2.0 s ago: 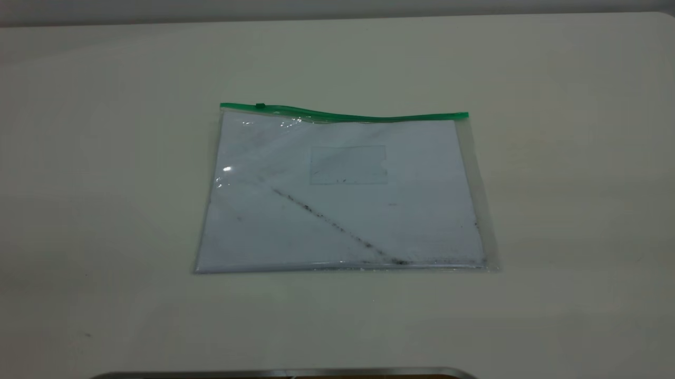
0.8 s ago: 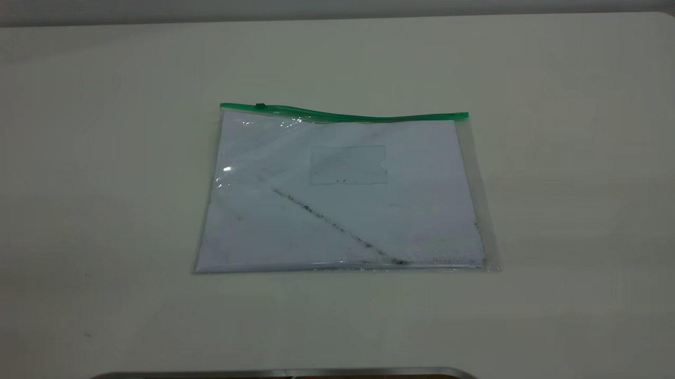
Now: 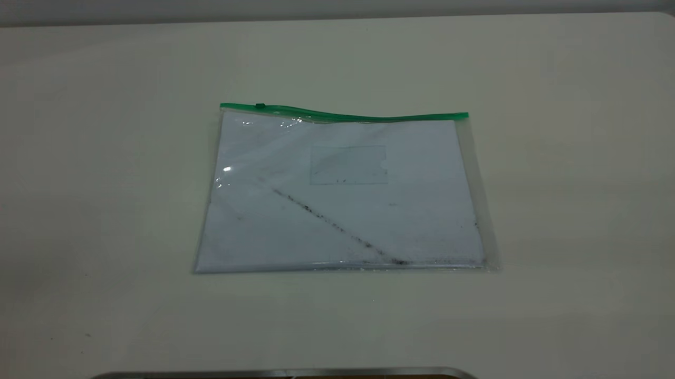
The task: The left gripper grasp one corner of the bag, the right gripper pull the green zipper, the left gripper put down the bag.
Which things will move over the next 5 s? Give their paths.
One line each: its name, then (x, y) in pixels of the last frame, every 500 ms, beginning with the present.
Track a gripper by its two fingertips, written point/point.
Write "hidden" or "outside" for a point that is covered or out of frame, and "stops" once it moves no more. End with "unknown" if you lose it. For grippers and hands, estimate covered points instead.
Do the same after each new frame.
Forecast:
clear document bag with green zipper: (345, 192) (345, 192) (345, 192) (345, 192) (345, 192) (346, 192) (336, 176) (350, 173) (369, 173) (378, 164) (384, 159)
robot's left gripper: outside outside outside (107, 72)/(144, 67) (189, 120)/(218, 112) (238, 133)/(263, 128) (260, 104)/(262, 105) (304, 80)/(305, 83) (323, 64)/(324, 67) (330, 59)/(331, 62) (329, 63)/(330, 66)
robot's right gripper: outside outside outside (477, 4)/outside (450, 7)/(480, 3) (450, 8)/(480, 4) outside (369, 7)/(387, 2) (332, 51)/(349, 42) (325, 50)/(343, 42) (341, 36)/(359, 26)

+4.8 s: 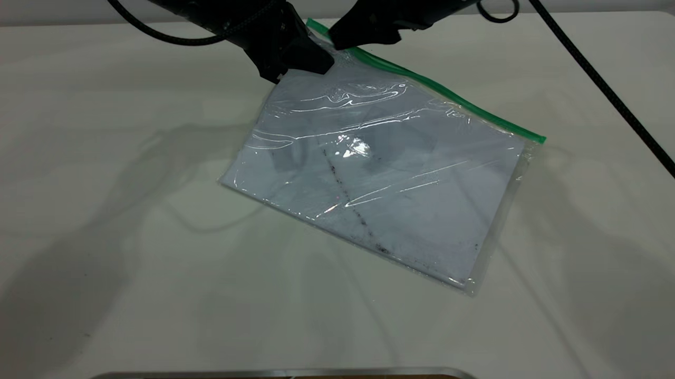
clear document bag with green zipper: (383, 158) (386, 160) (388, 161) (390, 161) (384, 155) (358, 141) (335, 130) (306, 105) (293, 81) (293, 79) (343, 140)
robot's left gripper: (329, 62)/(330, 65) (334, 65)/(335, 68) (335, 65)/(335, 68) (335, 64)/(336, 67) (335, 59)/(335, 62) (321, 30)/(322, 32) (316, 7)/(317, 9) outside outside outside (310, 55)/(318, 58)
robot's right gripper: (334, 38)/(352, 28) (339, 44)/(358, 35) (342, 40)/(353, 35) (347, 43)/(349, 42) (351, 47)/(353, 46) (355, 35)/(356, 34) (366, 37)/(367, 36) (401, 75)/(403, 74) (446, 97)/(447, 96) (450, 89)/(455, 86) outside

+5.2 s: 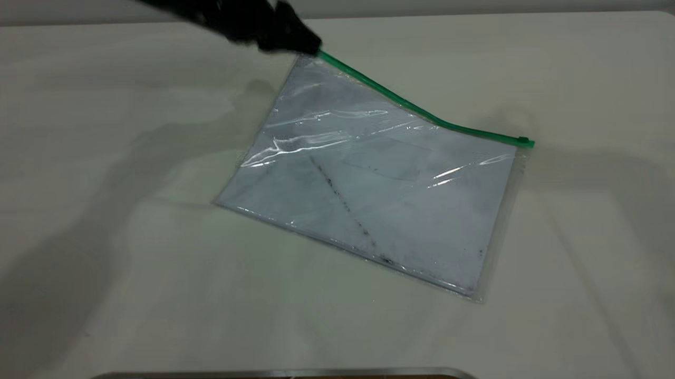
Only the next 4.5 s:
robot's left gripper: (301, 43)/(320, 49) outside outside outside outside outside outside stops

